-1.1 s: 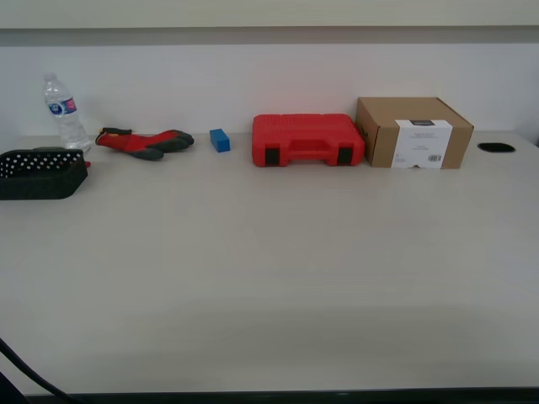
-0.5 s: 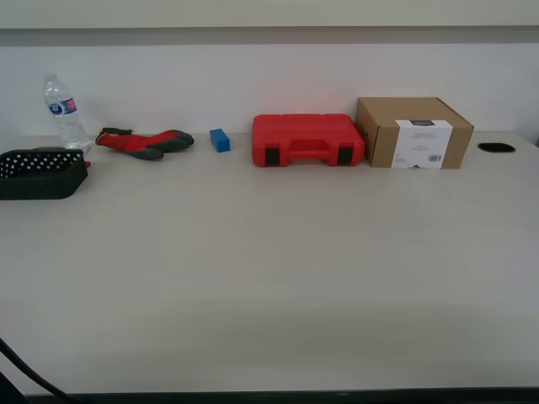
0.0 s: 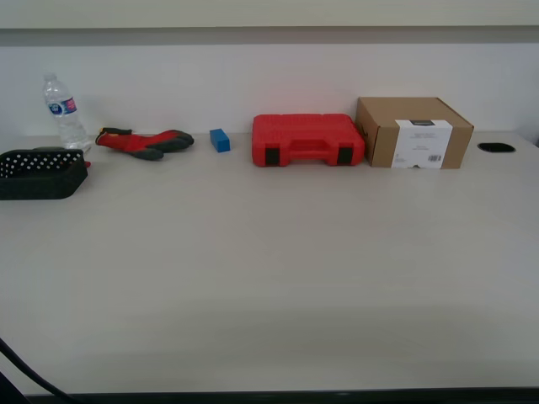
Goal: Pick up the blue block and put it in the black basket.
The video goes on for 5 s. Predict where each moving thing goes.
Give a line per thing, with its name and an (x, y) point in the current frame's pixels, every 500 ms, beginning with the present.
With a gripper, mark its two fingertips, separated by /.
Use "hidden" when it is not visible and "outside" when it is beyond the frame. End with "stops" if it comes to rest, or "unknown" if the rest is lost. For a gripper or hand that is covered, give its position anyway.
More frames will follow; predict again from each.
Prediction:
blue block: hidden hidden hidden hidden hidden hidden hidden hidden hidden (31, 128) (46, 156)
robot's left gripper: outside outside (7, 146)/(7, 146) outside outside outside outside outside outside (45, 146)/(60, 138) (53, 166)/(67, 158)

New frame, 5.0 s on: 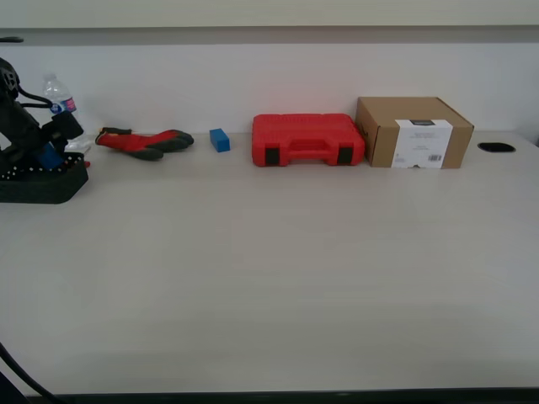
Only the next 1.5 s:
blue block: (46, 156) (49, 167) (51, 172) (51, 172)
robot's left gripper: (53, 166)/(67, 158) (54, 164)/(72, 151) (68, 131)/(68, 131) (68, 130)/(68, 130)

